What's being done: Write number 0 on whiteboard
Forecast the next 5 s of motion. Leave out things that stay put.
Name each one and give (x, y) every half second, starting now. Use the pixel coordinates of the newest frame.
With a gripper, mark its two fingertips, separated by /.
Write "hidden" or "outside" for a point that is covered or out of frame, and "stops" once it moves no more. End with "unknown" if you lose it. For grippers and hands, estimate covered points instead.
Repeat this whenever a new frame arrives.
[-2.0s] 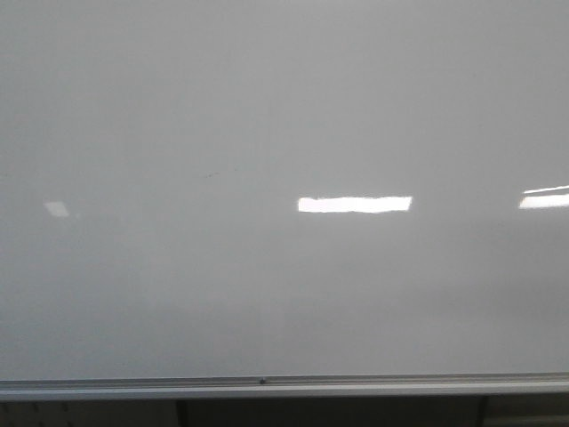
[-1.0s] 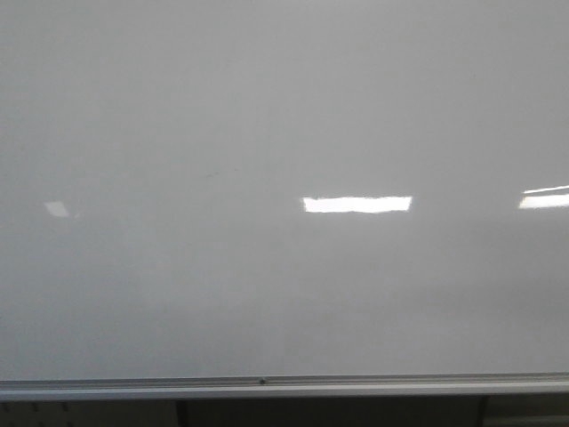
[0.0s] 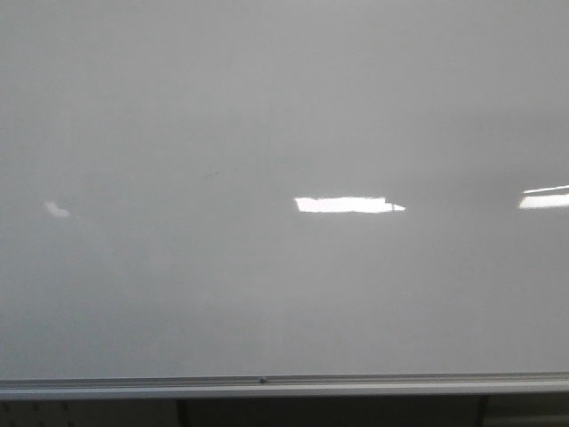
white marker with black tip and taped padding: hidden hidden hidden hidden hidden hidden hidden (17, 130) (198, 189) (263, 182) (270, 175)
robot's left gripper: outside outside outside outside outside outside outside (6, 187)/(18, 187) (198, 254)/(205, 252) (240, 240)/(245, 235) (245, 235)/(250, 230)
robot's right gripper: outside outside outside outside outside outside outside outside outside outside/(542, 39) (402, 15)/(435, 97)

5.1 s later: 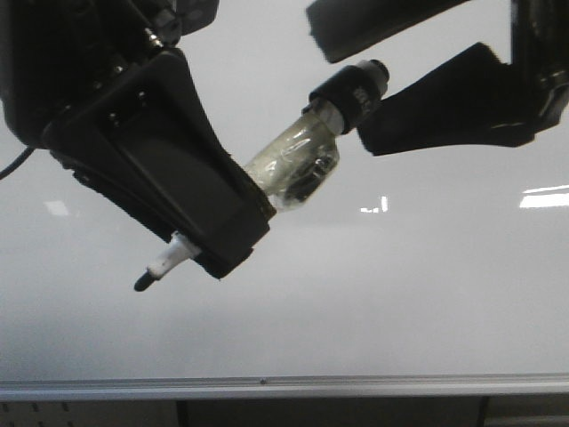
white marker with black tip and taped padding: (270, 174) (266, 177) (261, 179) (317, 220) (395, 176) (462, 60) (464, 13) (435, 12) (433, 30) (436, 45) (447, 30)
robot's left gripper: (245, 235)/(251, 229) (245, 232)/(250, 226) (241, 235)/(246, 228) (240, 238)/(270, 206) (242, 235)/(267, 209) (251, 226)/(252, 225) stops
robot's right gripper: (360, 32)/(397, 112) (306, 72)/(324, 109) (313, 86)/(325, 117) (317, 90)/(329, 122) (426, 113)/(441, 123) outside outside outside outside outside (453, 0)/outside

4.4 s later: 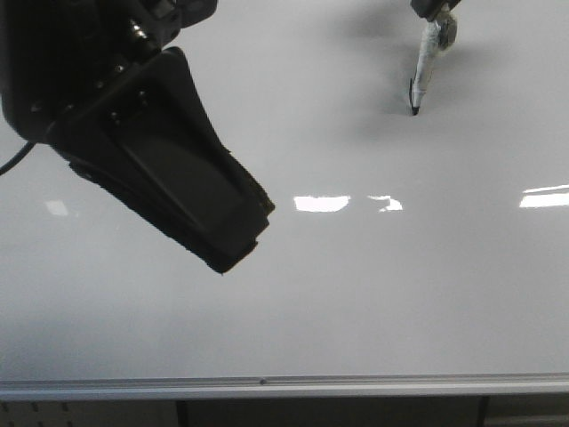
white marker with black tip and taped padding: (433, 48) (445, 34) (456, 19) (451, 17) (418, 32) (407, 18) (386, 22) (357, 38) (328, 55) (274, 106) (133, 138)
robot's left gripper: (251, 226)/(251, 226) (251, 226)/(251, 226) (251, 226)/(251, 226) (251, 226)/(251, 226) (251, 226)/(251, 226) (252, 225)/(252, 225) (259, 221)/(289, 181) (329, 137)/(372, 45) (341, 111)/(349, 94) (282, 188)/(287, 184) (103, 179)/(110, 176)
robot's right gripper: outside outside outside outside outside outside outside/(440, 10) outside outside outside outside

